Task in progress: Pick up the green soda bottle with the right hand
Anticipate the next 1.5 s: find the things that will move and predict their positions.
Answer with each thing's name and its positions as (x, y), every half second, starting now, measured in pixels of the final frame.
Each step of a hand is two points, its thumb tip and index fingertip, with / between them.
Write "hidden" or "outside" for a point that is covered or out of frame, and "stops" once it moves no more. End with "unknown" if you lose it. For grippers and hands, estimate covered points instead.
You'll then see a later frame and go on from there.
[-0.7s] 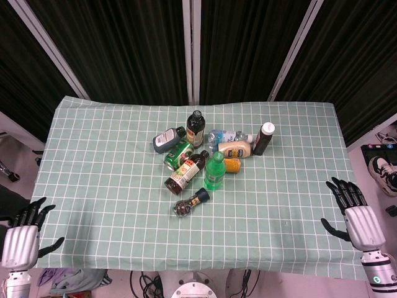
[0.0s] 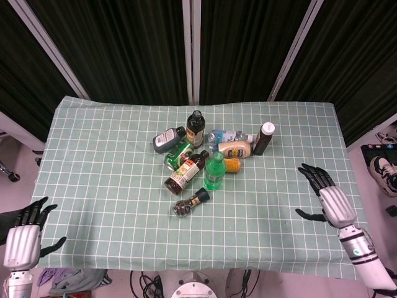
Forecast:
green soda bottle: (215, 172) (215, 172) (214, 172) (208, 180)
left robot hand: (66, 237)/(57, 206) (63, 240)/(55, 208) (60, 242)/(49, 210) (58, 245)/(47, 214)
right robot hand: (296, 210)/(298, 168) (229, 194)/(226, 150) (207, 177)/(202, 155) (202, 187)/(196, 172)

